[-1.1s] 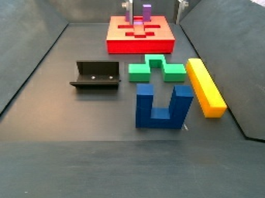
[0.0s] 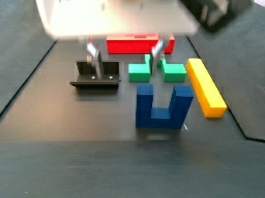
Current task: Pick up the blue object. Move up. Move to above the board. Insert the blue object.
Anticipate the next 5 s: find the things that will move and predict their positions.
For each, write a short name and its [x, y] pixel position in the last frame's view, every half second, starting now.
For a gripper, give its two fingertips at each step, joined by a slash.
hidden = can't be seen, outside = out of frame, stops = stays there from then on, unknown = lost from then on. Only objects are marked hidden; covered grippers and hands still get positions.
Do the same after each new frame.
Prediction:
blue U-shaped block: [163, 107] [163, 107] [163, 107] [163, 107] [163, 107] [161, 105] [161, 104] [167, 79] [173, 49] [180, 19] hidden
gripper: [101, 74]/[149, 73] [103, 89]/[149, 90] [109, 90]/[154, 91] [114, 91]/[157, 92] [120, 100]/[161, 99] [131, 99]/[150, 99] [132, 97]/[151, 97] [132, 96]/[150, 96] [134, 80]/[154, 80] [136, 16]/[163, 15] outside

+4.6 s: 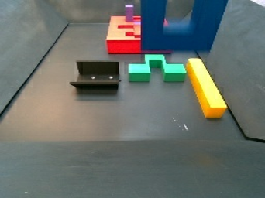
blue U-shaped block: [181, 13] hidden hidden hidden hidden hidden [132, 0] [136, 5] [139, 13] [140, 20] [140, 24]
gripper: outside outside outside outside outside outside outside outside [121, 3]/[133, 3] [122, 11]/[134, 11] [125, 15]/[136, 16]

